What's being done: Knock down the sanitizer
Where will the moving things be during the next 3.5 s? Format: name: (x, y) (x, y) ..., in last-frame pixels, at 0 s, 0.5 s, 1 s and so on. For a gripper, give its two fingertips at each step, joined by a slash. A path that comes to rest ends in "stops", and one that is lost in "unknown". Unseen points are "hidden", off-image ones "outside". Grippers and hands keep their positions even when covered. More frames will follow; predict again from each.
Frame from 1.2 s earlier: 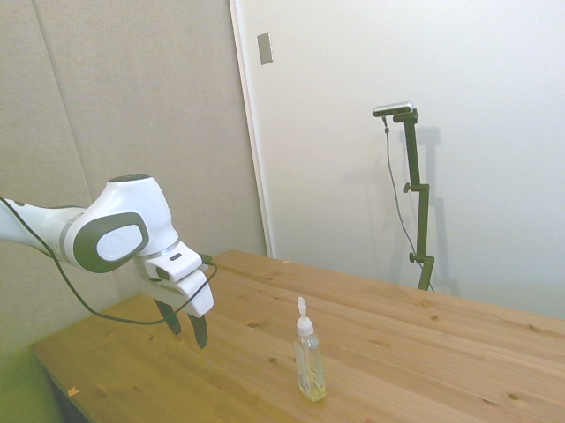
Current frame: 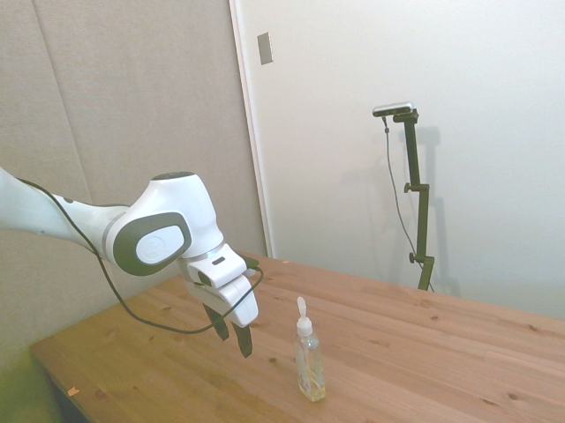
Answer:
clear sanitizer pump bottle: (309, 360) (309, 360) (309, 360) (327, 366) (356, 375) (374, 380) stops
gripper: (248, 350)/(226, 333) (254, 352)/(240, 340) (267, 348)/(262, 344) (306, 346)/(305, 346) (325, 351)/(325, 351) (290, 340)/(290, 340) (262, 338)/(257, 334) (246, 342)/(233, 331)

